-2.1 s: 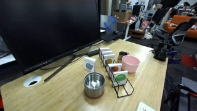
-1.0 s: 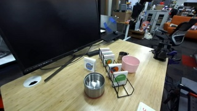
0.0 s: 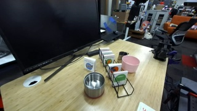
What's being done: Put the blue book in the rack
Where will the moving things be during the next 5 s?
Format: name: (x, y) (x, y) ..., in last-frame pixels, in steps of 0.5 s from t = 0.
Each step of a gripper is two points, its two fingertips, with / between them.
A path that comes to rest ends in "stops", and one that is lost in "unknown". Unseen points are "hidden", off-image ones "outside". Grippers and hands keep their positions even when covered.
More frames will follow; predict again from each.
small white book with blue circle: (90, 64) (90, 64) (90, 64) (90, 64) (90, 64) (90, 64) (90, 64) (90, 64) (91, 62) (92, 49) (97, 40)
gripper: (129, 22)/(127, 26) (110, 22)/(109, 27) (100, 30)/(98, 35) (99, 30)/(98, 35) (93, 40)/(91, 46) (91, 51)/(88, 56) (91, 58)/(88, 65) (90, 61)/(88, 65) (91, 61)/(90, 62) (90, 47)/(90, 48) (98, 36)/(98, 37)

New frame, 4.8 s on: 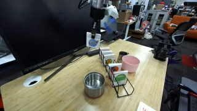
small white book with blue circle: (93, 40) (103, 41) (106, 47) (110, 48) (113, 52) (114, 54) (112, 55) (110, 57) (111, 60) (111, 63) (111, 64)
gripper: (93, 38)/(93, 39) (103, 38)/(103, 39) (106, 44)/(106, 45) (110, 45)/(111, 46) (113, 49)/(113, 50) (114, 52)/(114, 53) (112, 52)/(113, 53) (109, 54)/(110, 55) (111, 59)/(111, 60) (111, 61)/(111, 62) (111, 59)/(112, 62)

